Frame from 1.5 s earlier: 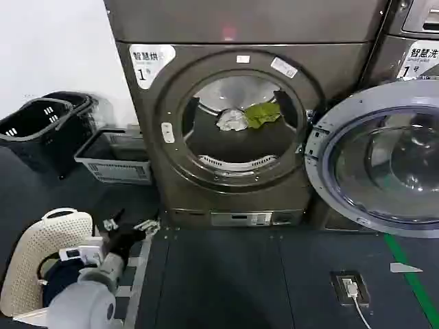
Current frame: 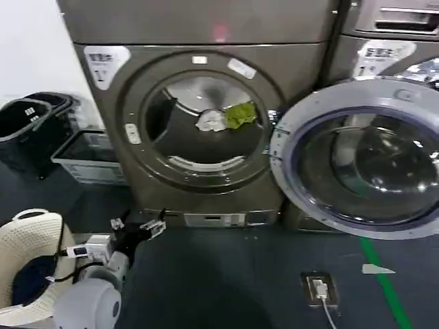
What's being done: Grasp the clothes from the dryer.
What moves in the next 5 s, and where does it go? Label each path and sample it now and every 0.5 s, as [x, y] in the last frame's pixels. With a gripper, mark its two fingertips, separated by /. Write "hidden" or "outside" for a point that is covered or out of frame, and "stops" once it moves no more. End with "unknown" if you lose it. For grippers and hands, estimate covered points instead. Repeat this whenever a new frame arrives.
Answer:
white cloth: [211, 121] [202, 121] [196, 121] [195, 123] [195, 129] [193, 135] [193, 142] hidden hidden hidden hidden
robot gripper: [129, 209]/[164, 209] [131, 209]/[165, 210] [132, 209]/[166, 210] [133, 209]/[167, 210] [134, 209]/[169, 210] [136, 208]/[169, 208] [136, 206]/[170, 209] [137, 205]/[170, 209] [137, 205]/[171, 208] [137, 205]/[171, 208] [142, 199]/[174, 202]

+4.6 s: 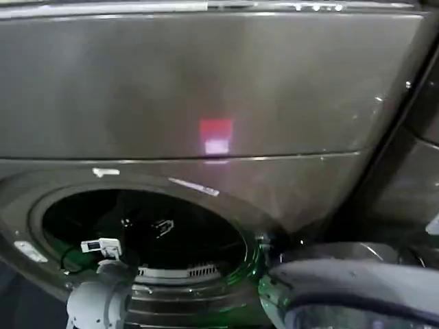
robot gripper: [137, 205]/[171, 208] [145, 196]/[176, 199] [154, 180]/[180, 184] [156, 170]/[179, 174] [154, 168]/[175, 171] [151, 168]/[172, 170] [153, 169]/[168, 171] [154, 169]/[165, 171] [156, 167]/[163, 169] [157, 166]/[160, 167] [162, 169]/[165, 170]

